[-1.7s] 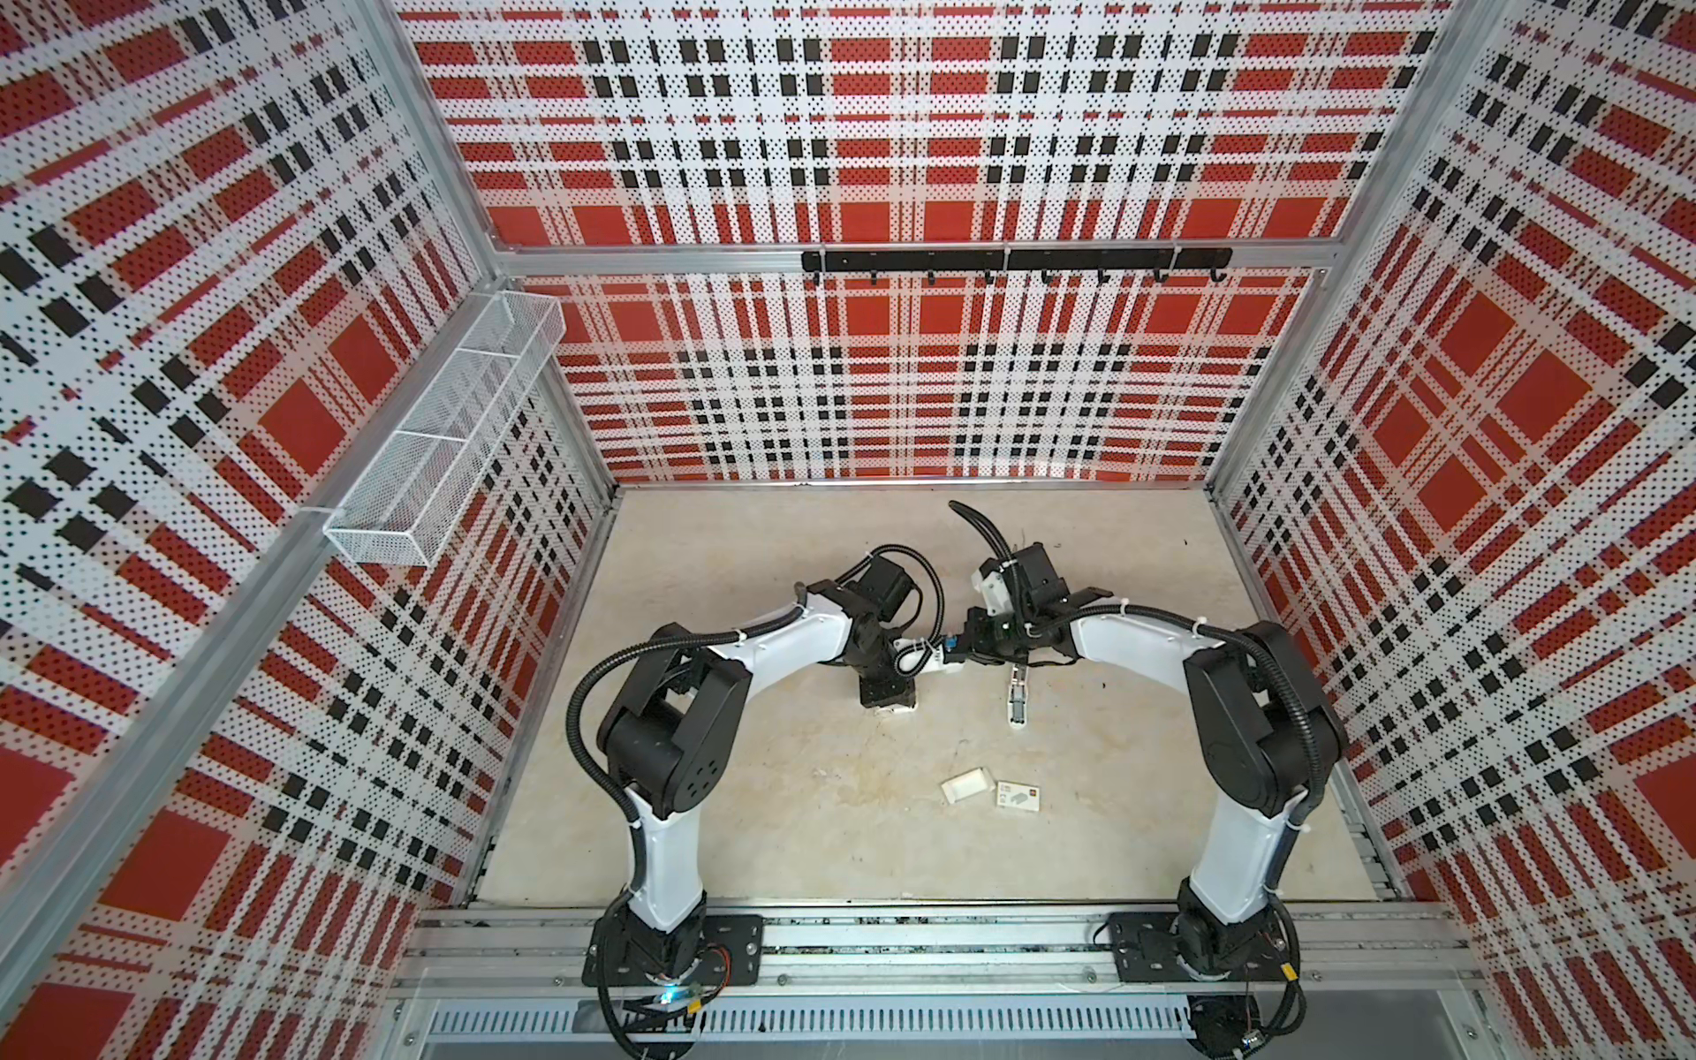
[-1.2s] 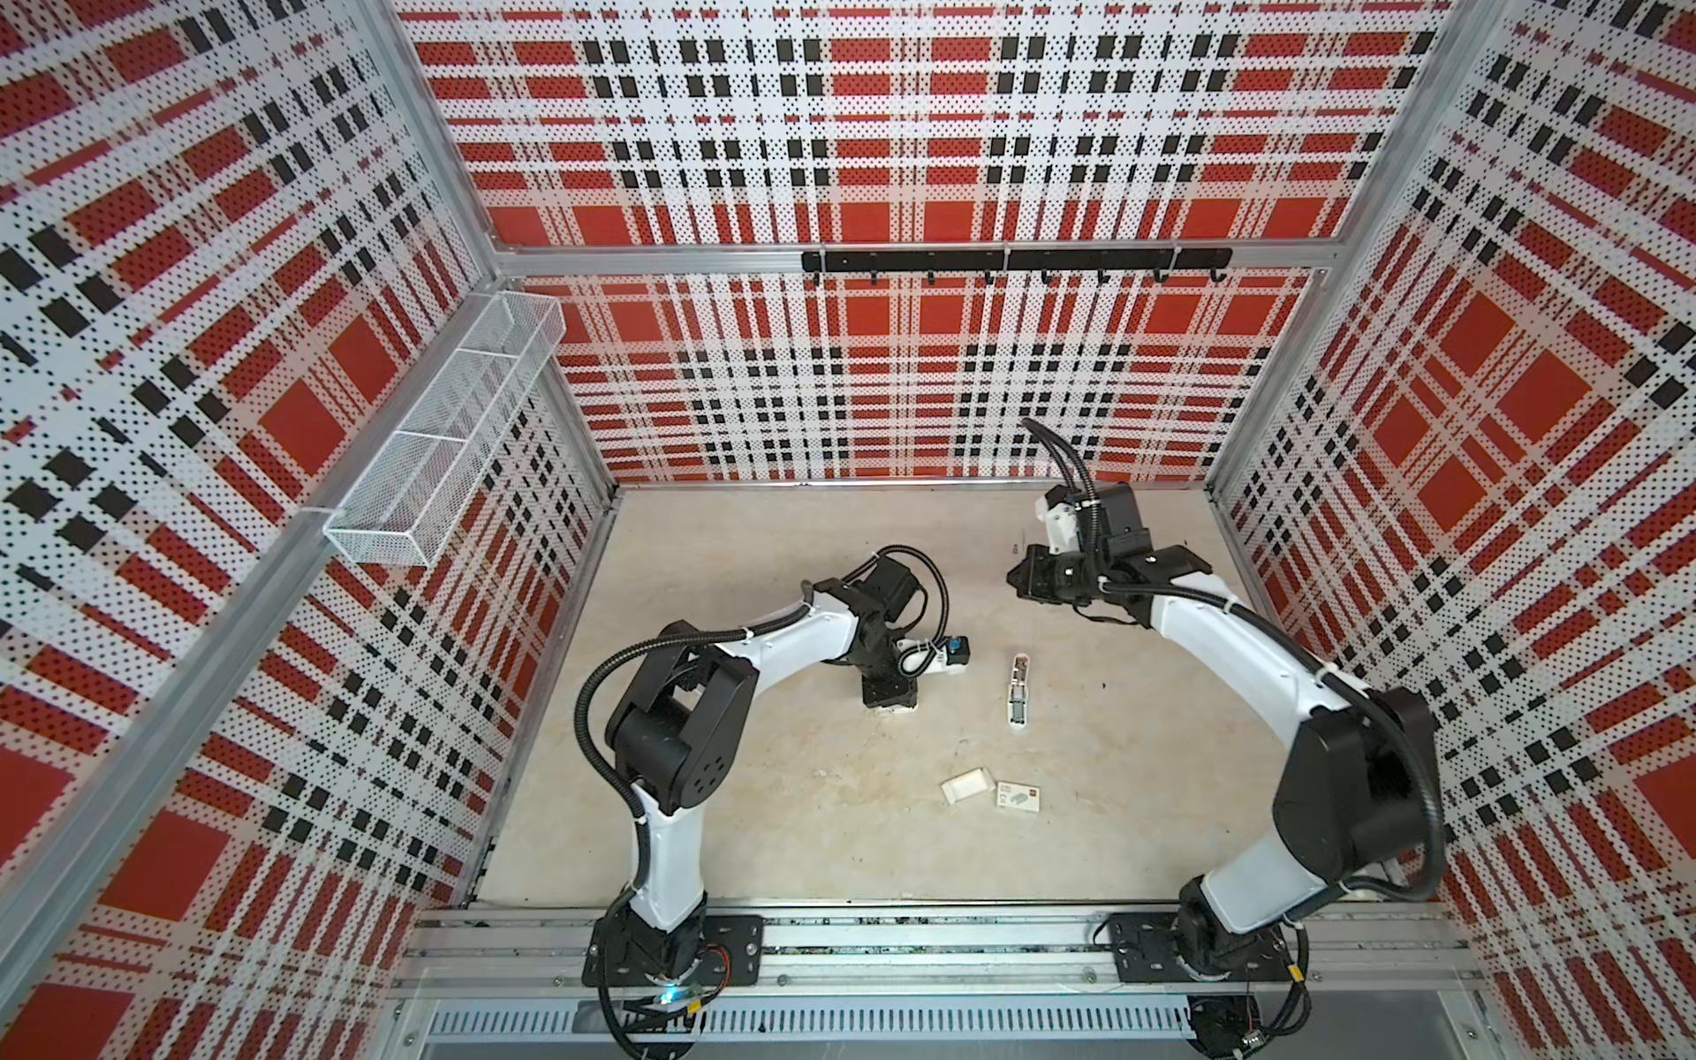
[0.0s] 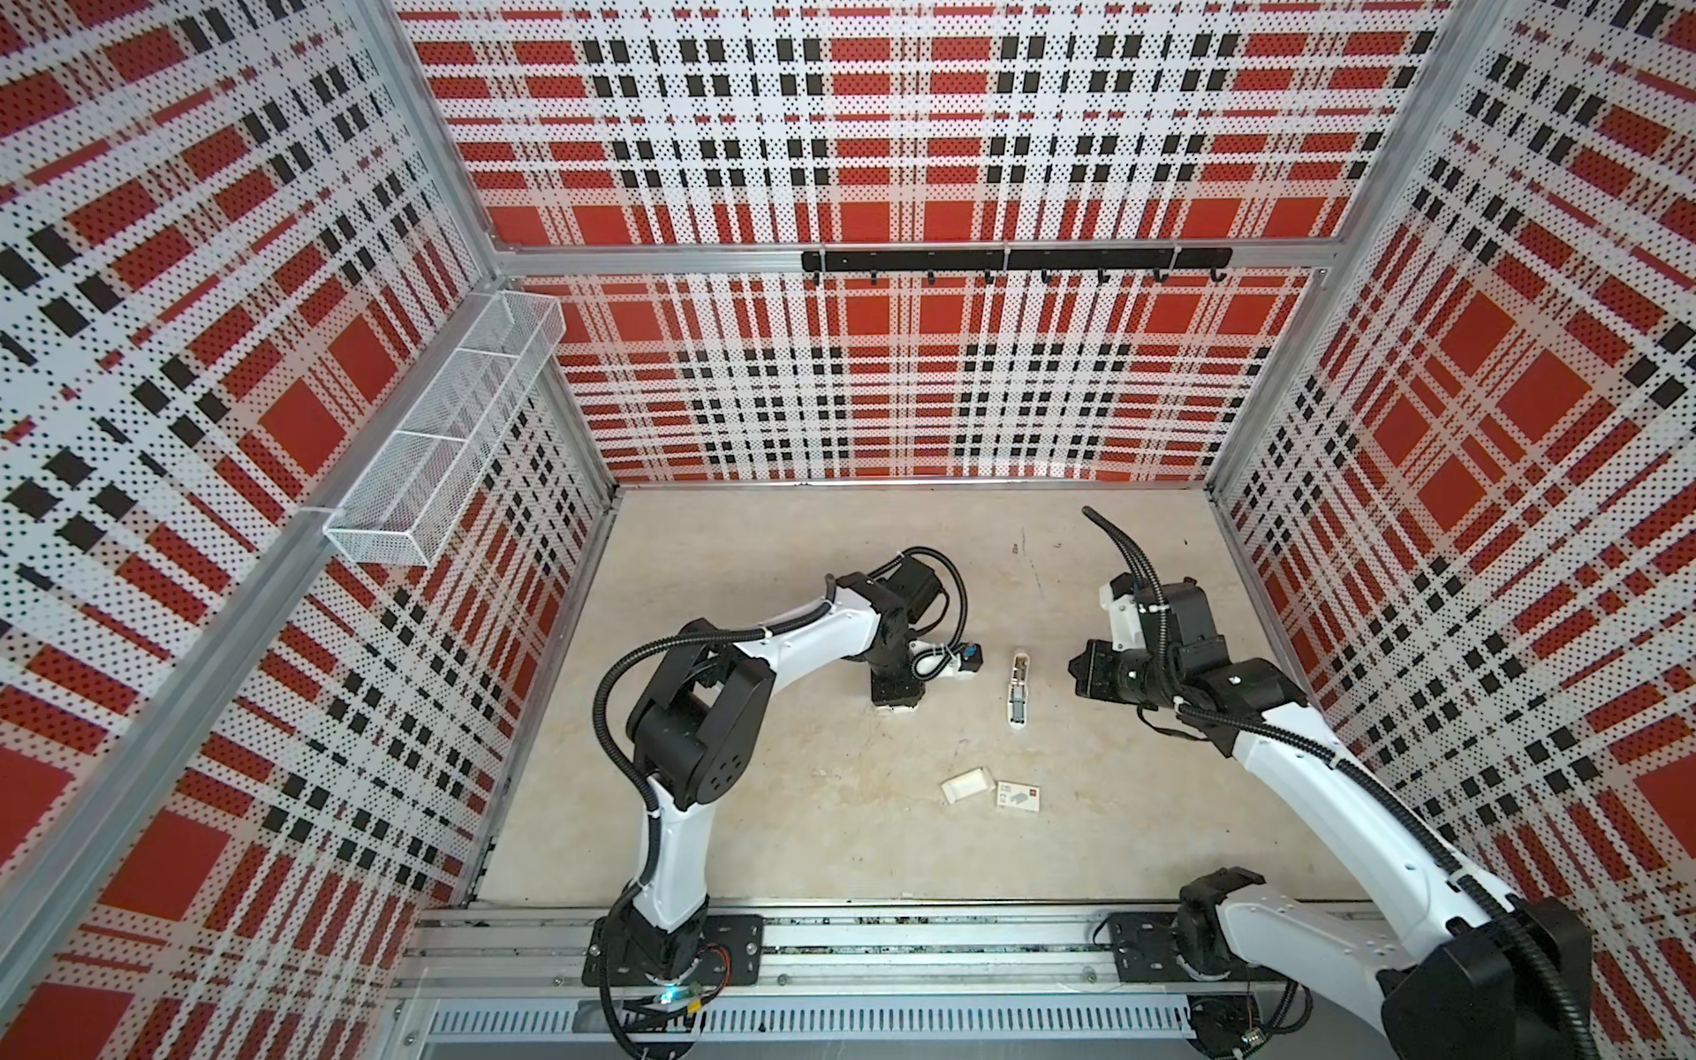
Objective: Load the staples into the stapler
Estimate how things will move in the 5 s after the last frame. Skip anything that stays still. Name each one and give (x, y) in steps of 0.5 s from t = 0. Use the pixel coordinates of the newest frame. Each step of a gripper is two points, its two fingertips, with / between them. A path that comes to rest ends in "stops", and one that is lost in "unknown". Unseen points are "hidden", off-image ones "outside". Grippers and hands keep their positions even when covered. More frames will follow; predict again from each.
pink mini stapler B: (1018, 692) (1018, 692) (1018, 692) (1018, 692) (1018, 692) (1018, 692) (1018, 692) (1018, 692) (1015, 692) (1000, 694) (978, 702)
robot's left gripper: (911, 692)/(912, 704) (910, 698)/(910, 709) (910, 694)/(910, 706) (908, 693)/(908, 705) (898, 693)/(899, 705) (893, 695)/(893, 714) (890, 690)/(891, 717) (880, 672)/(883, 702) (861, 647)/(868, 677) (851, 656)/(860, 685) (844, 649)/(854, 678)
robot's right gripper: (1069, 666)/(1070, 667) (1069, 671)/(1070, 672) (1069, 674)/(1070, 674) (1071, 678)/(1072, 678) (1068, 681)/(1076, 682) (1049, 691)/(1072, 694) (1027, 697)/(1053, 700) (1013, 707)/(1043, 708) (999, 704)/(1028, 702) (992, 704)/(1012, 700) (959, 725)/(981, 713)

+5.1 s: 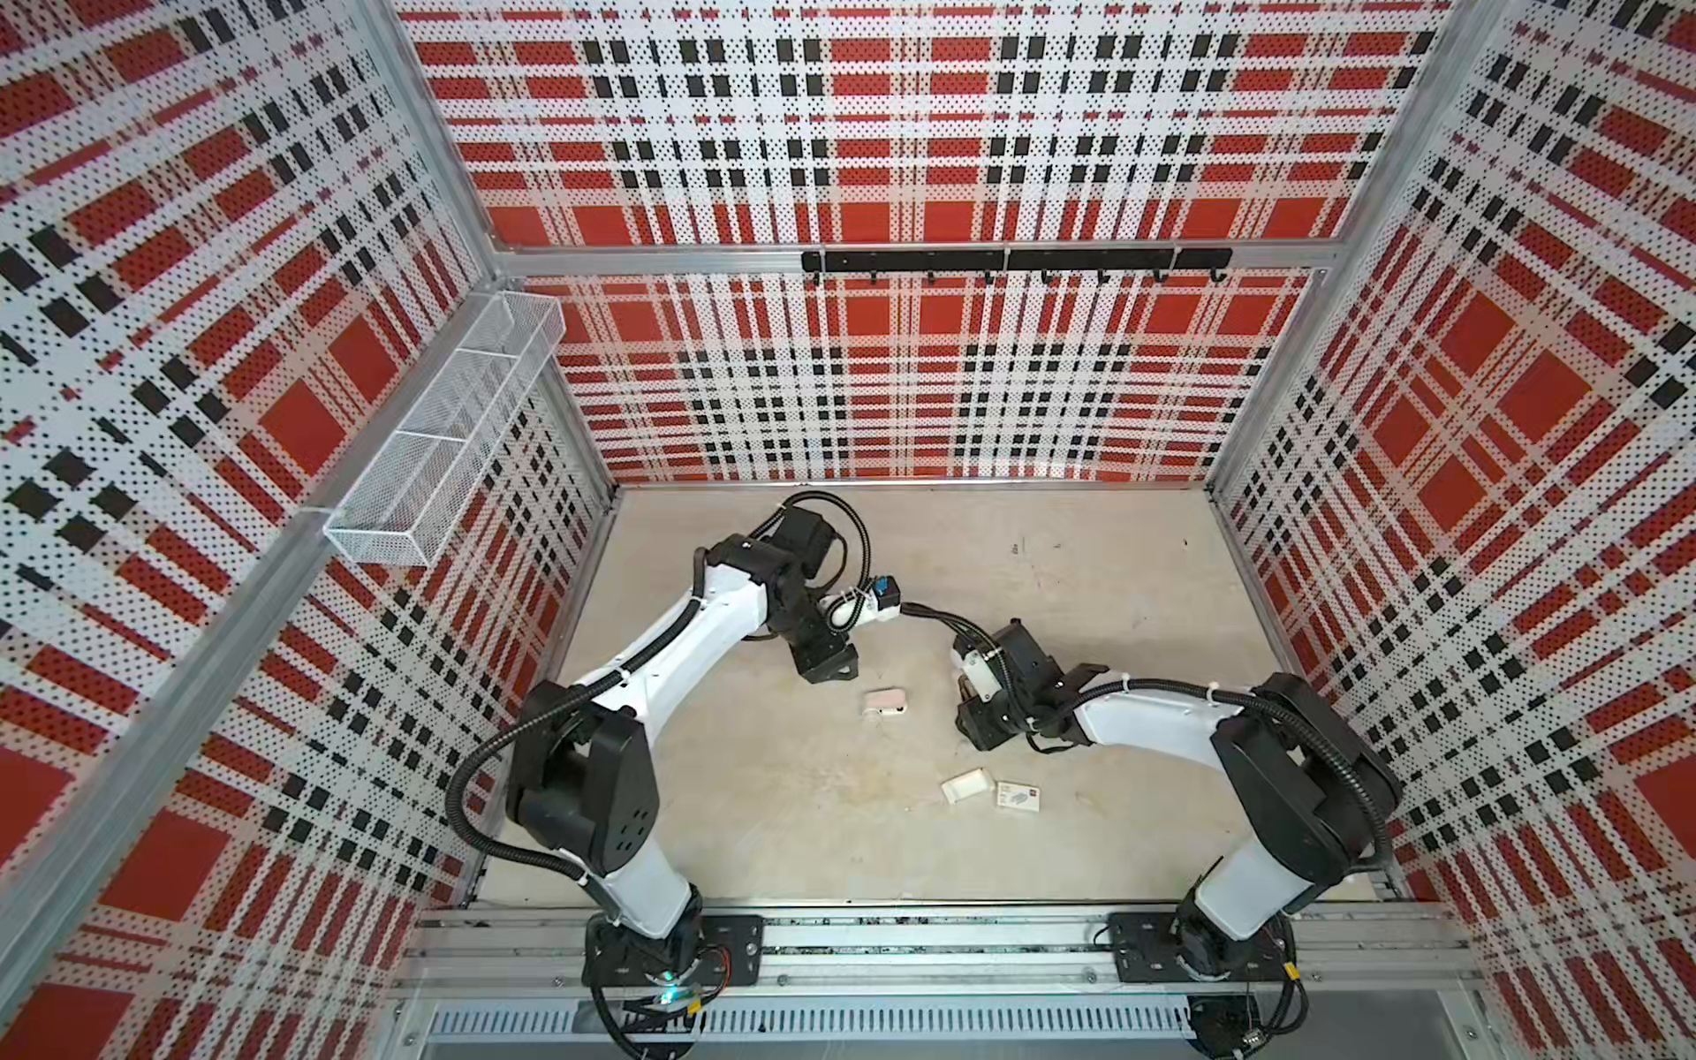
robot's left gripper: (844, 647)/(854, 677) (856, 646)/(865, 675) (880, 638)/(890, 666) (882, 637)/(892, 666) (885, 639)/(895, 667) (902, 681)/(912, 714) (922, 682)/(930, 716) (931, 689)/(937, 716) (934, 692)/(939, 714) stops
robot's right gripper: (959, 725)/(982, 712) (970, 704)/(988, 696) (963, 747)/(973, 745) (970, 749)/(979, 748) (982, 732)/(991, 732) (991, 721)/(1001, 721) (1026, 709)/(1033, 712) (1010, 710)/(1016, 713) (1001, 703)/(1005, 705) stops

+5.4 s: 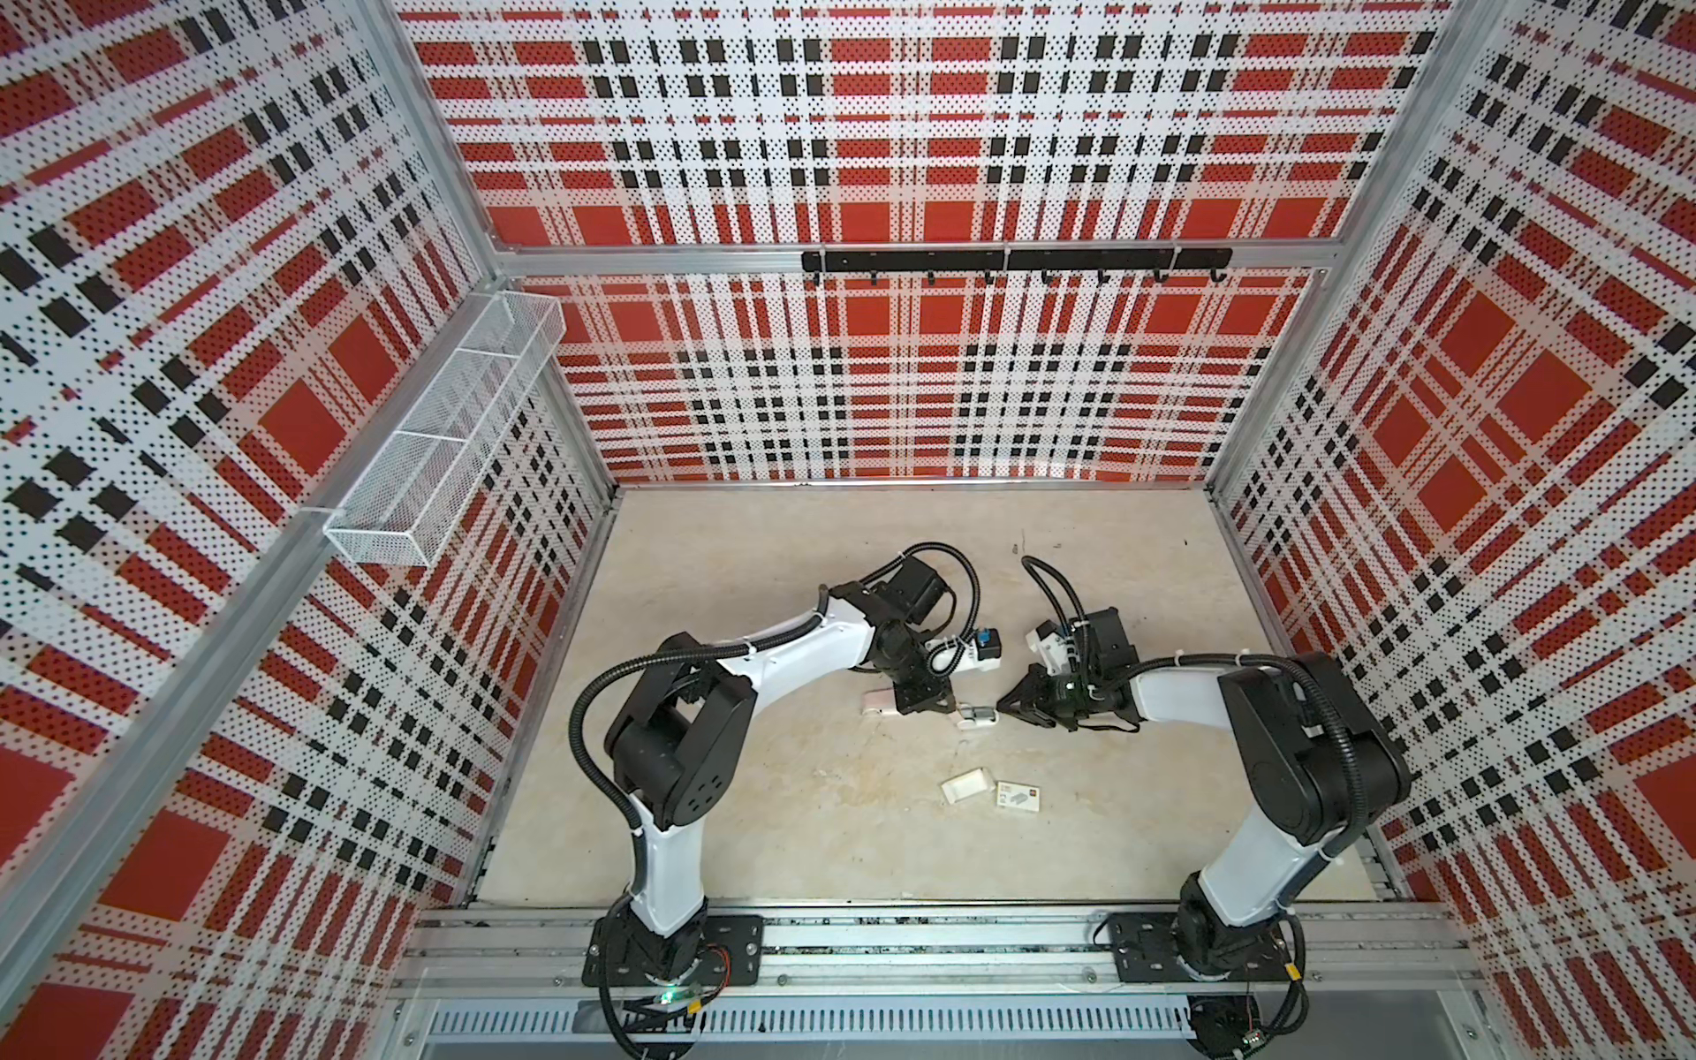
robot's left gripper: (951, 696)/(953, 709) (958, 701)/(960, 713) (956, 702)/(957, 715) (951, 703)/(953, 715) (948, 704)/(949, 716) (947, 705)/(948, 717) (960, 704)/(961, 716) (976, 707)/(977, 719) (986, 708)/(987, 719) stops
robot's right gripper: (997, 707)/(999, 708) (996, 706)/(997, 706) (1016, 694)/(1019, 696) (999, 717)/(1003, 718) (1000, 715)/(1002, 716) (999, 723)/(1000, 724) (996, 723)/(998, 723) (996, 723)/(997, 723) (1001, 718)/(1002, 718) (1028, 700)/(1029, 700) (1034, 702)/(1035, 703)

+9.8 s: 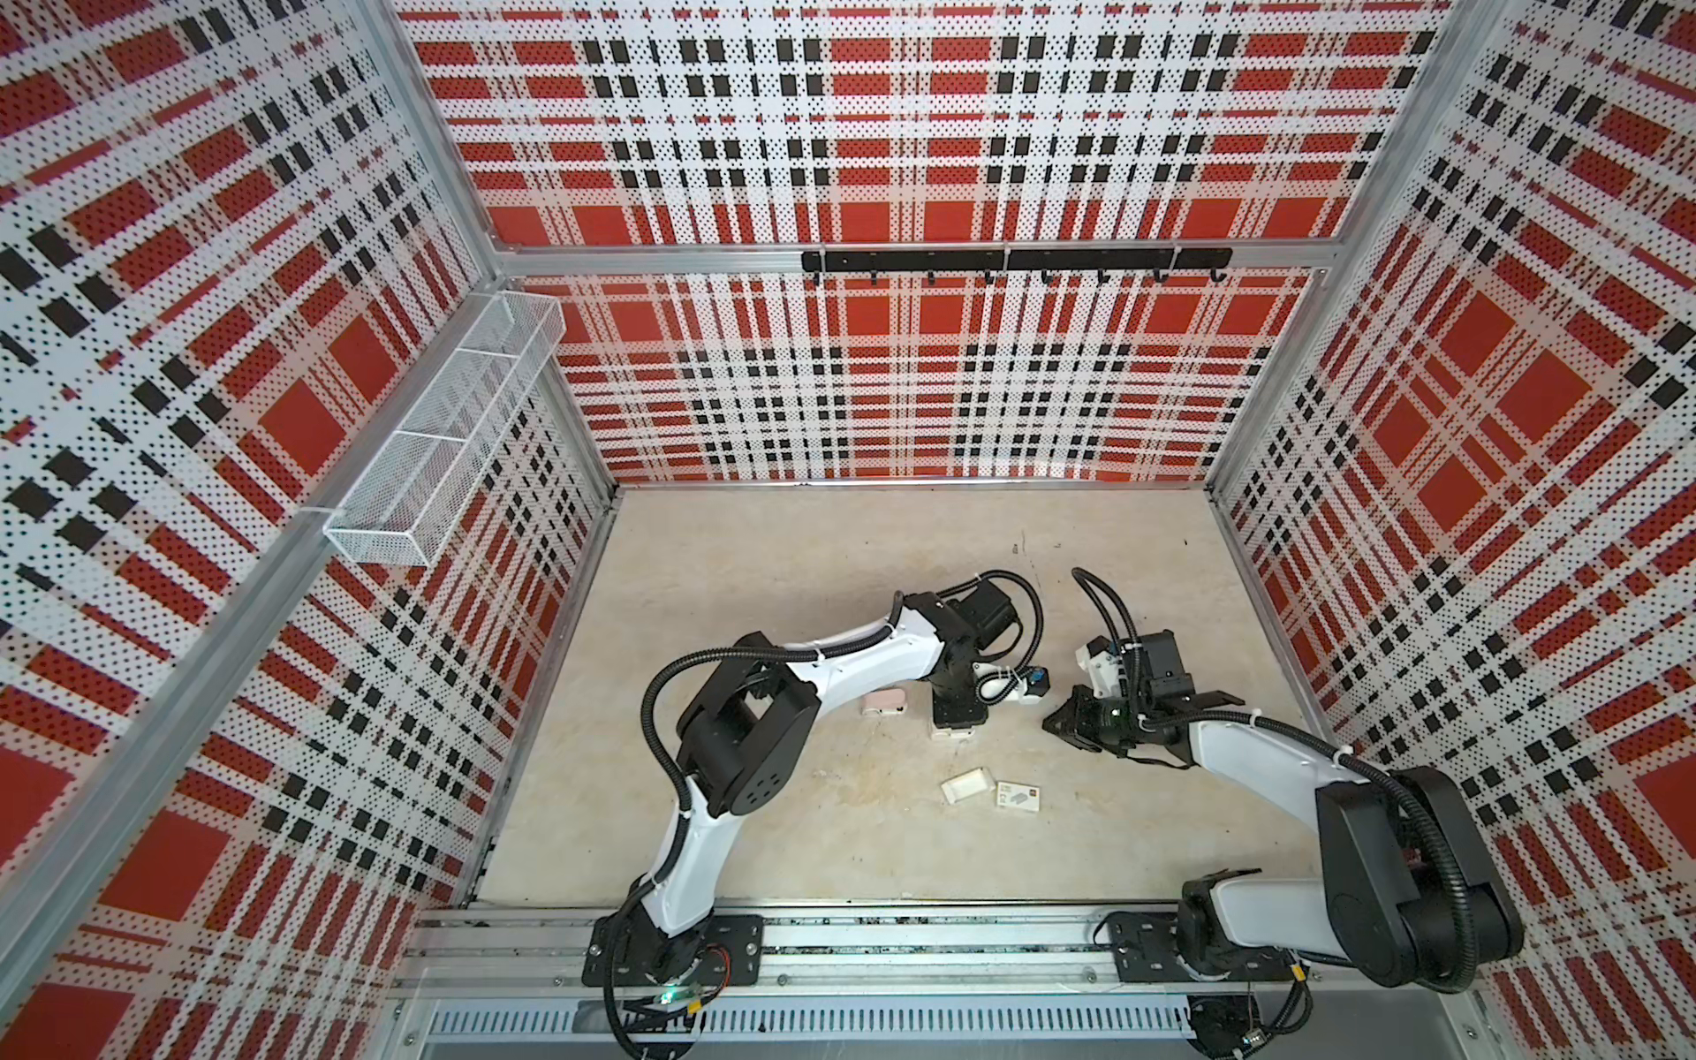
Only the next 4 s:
robot's left gripper: (972, 712)/(972, 724) (968, 708)/(968, 721) (966, 702)/(966, 717) (946, 644)/(953, 681) (815, 594)/(857, 637) (736, 620)/(792, 641) (705, 620)/(764, 630) stops
robot's right gripper: (1044, 725)/(1045, 725) (1045, 726)/(1045, 726) (1045, 722)/(1045, 722) (1037, 691)/(1063, 699) (1038, 620)/(1089, 621) (1108, 624)/(1171, 626) (1110, 633)/(1172, 633) (1101, 608)/(1163, 605) (1097, 617)/(1158, 613)

